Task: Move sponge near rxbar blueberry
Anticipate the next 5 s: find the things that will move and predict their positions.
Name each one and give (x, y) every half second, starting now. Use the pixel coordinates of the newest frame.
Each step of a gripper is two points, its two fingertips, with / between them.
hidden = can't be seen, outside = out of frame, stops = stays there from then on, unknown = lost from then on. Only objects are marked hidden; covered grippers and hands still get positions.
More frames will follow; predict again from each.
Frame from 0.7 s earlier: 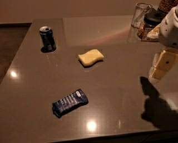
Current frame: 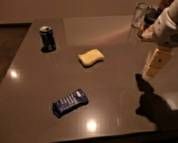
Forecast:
yellow sponge: (91, 58) (91, 58) (91, 58) (91, 58) (91, 58) (91, 58) (91, 58) (91, 58) (90, 63) (89, 73) (86, 83)
robot gripper: (146, 80)/(145, 70) (133, 77)/(132, 66) (120, 75)/(119, 63) (109, 72)/(108, 60) (103, 71)/(103, 58) (98, 69)/(98, 56) (96, 67)/(97, 57) (97, 64)/(97, 58) (98, 70)/(98, 64) (98, 80)/(98, 74) (97, 90)/(97, 84)

